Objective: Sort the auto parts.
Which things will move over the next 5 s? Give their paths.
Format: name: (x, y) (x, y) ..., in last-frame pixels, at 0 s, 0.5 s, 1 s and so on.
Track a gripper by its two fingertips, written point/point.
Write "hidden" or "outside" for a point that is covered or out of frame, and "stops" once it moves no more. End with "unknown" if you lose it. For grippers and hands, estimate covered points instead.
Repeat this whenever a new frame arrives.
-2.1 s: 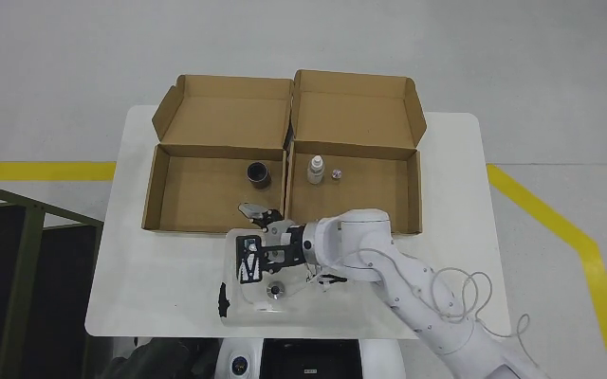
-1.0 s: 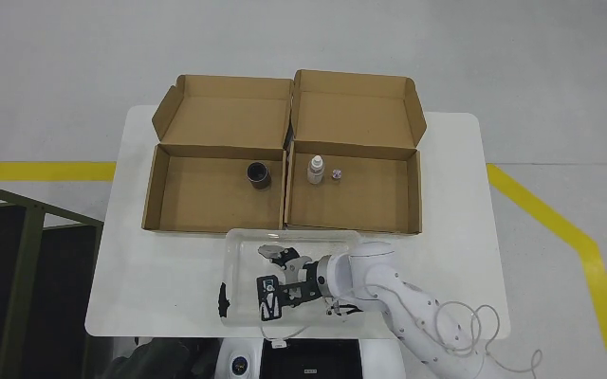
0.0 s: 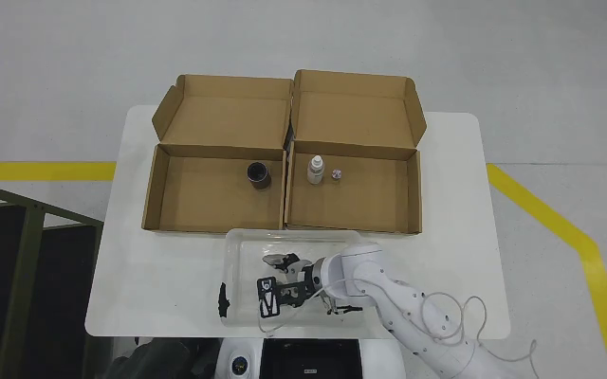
silver metal flanged bushing: hidden hidden hidden hidden (253, 265) (253, 251) (252, 232) (249, 214) hidden hidden hidden
robot's right gripper: (276, 309)/(269, 257) (272, 300)/(267, 272) (264, 296)/(262, 277) (256, 290)/(253, 269) (251, 278)/(249, 257) (250, 264)/(249, 243) (248, 247)/(248, 225) (246, 224)/(247, 203) (244, 211)/(246, 191) stops

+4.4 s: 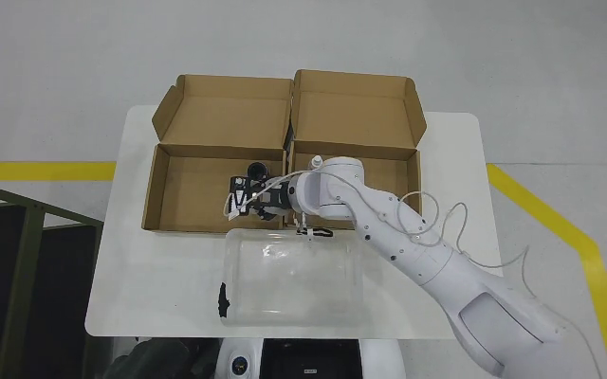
robot's right gripper: (244, 209)/(245, 191) (245, 211)/(246, 193) (249, 213)/(251, 197) (251, 216)/(252, 196) (243, 217)/(244, 191) (235, 213)/(236, 184) (244, 217)/(250, 183) (290, 216)/(304, 180) (348, 212)/(379, 175) (394, 219)/(444, 179) (408, 223)/(468, 180)

